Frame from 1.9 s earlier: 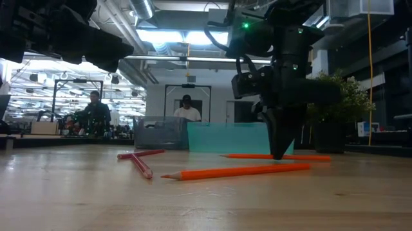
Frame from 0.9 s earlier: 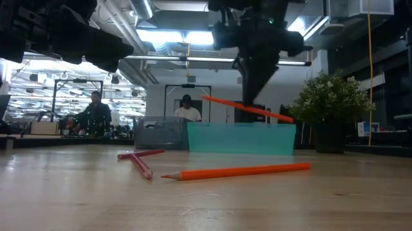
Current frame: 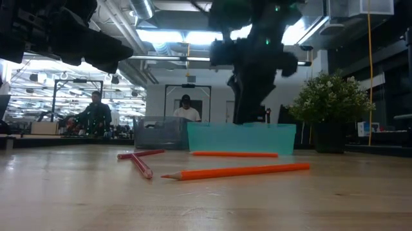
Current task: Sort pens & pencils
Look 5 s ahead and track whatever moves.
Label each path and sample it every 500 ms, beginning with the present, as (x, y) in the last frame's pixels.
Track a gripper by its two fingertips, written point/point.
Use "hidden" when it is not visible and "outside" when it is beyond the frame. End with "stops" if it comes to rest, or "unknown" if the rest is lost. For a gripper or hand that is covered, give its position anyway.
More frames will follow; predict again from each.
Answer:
robot's right gripper: (239, 122)/(236, 122) (235, 141)/(234, 140) (232, 150)/(229, 149) (234, 157)/(232, 155) (241, 165)/(238, 163) (241, 165)/(239, 164) (241, 165)/(241, 164) (241, 165)/(240, 164) (238, 155)/(238, 155) stops

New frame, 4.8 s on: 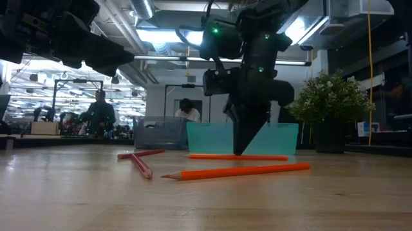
robot's right gripper: (238, 153)/(237, 153) (232, 150)/(231, 151) (234, 156)/(232, 156) (239, 170)/(237, 168) (240, 170)/(239, 169) (240, 170)/(239, 170) (240, 170)/(239, 169) (234, 151)/(234, 151) (234, 147)/(234, 147) stops

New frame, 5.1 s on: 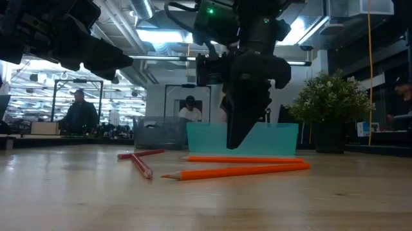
orange pencil: (243, 160) (243, 160) (243, 160) (243, 160) (243, 160) (245, 160) (244, 160) (244, 160) (241, 151) (234, 128) (227, 105)
robot's right gripper: (234, 146)/(231, 148) (239, 160)/(237, 160) (239, 162)/(238, 159) (244, 163)/(243, 162) (248, 164)/(247, 164) (247, 164)/(247, 164) (246, 164)/(246, 164) (246, 164)/(246, 164) (246, 159)/(245, 159) (229, 131)/(229, 132) (229, 104)/(228, 104)

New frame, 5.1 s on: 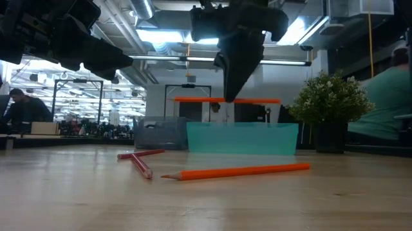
orange pencil: (225, 100) (232, 105) (239, 110) (242, 125) (244, 149) stops
robot's left gripper: (132, 62)/(122, 55) (132, 62)/(122, 55) (132, 64)/(122, 58) (131, 66)/(121, 60) (131, 66)/(121, 60) (132, 67)/(122, 61) (140, 97)/(140, 91) (142, 109)/(145, 104) (147, 130)/(152, 130) (150, 139)/(159, 138) (146, 142)/(155, 142)
robot's right gripper: (230, 101)/(229, 101) (239, 106)/(239, 106) (241, 109)/(241, 109) (241, 111)/(241, 111) (242, 112)/(242, 112) (233, 108)/(233, 109) (232, 109)/(232, 109) (237, 101)/(237, 101) (253, 96)/(252, 97) (259, 102)/(258, 102) (262, 100)/(261, 101)

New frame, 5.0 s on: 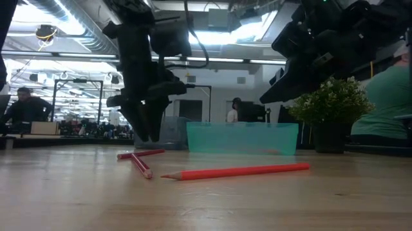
dark red pencil: (142, 153) (139, 153) (136, 153) (136, 153) (135, 153) (147, 151) (162, 149) (176, 137) (187, 101) (189, 103) (191, 81)
robot's left gripper: (146, 142)/(155, 142) (140, 159)/(148, 161) (135, 161)/(143, 162) (134, 161)/(141, 163) (137, 162)/(137, 162) (140, 161)/(141, 162) (163, 151)/(164, 151) (184, 136)/(184, 136) (193, 100)/(193, 100) (194, 102)/(194, 102) (196, 79)/(196, 79)
robot's right gripper: (262, 100)/(261, 101) (262, 101)/(261, 102) (262, 101)/(262, 102) (263, 101)/(262, 102) (263, 101)/(262, 102) (263, 101)/(262, 102) (266, 107)/(265, 107) (270, 111)/(269, 112) (280, 122)/(279, 123) (278, 112)/(277, 113) (276, 110)/(275, 111)

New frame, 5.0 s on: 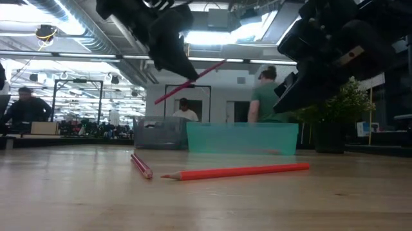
dark red pencil: (191, 81) (192, 73) (194, 71) (195, 71) (195, 71) (194, 72) (194, 74) (195, 75) (195, 75) (212, 77) (222, 80)
robot's left gripper: (196, 79)/(196, 79) (195, 71)/(195, 71) (197, 70)/(197, 70) (199, 68)/(199, 68) (197, 70)/(197, 70) (195, 72)/(195, 71) (194, 72)/(194, 72) (190, 78)/(191, 76) (153, 102)/(153, 102) (138, 106)/(138, 107) (141, 104)/(141, 105)
robot's right gripper: (276, 110)/(275, 111) (238, 71)/(238, 72) (231, 51)/(232, 59) (200, 59)/(204, 66) (198, 57)/(202, 63) (199, 60)/(201, 63) (200, 63)/(200, 64) (200, 64)/(200, 64) (201, 66)/(201, 67) (215, 68)/(216, 68) (224, 73)/(225, 73)

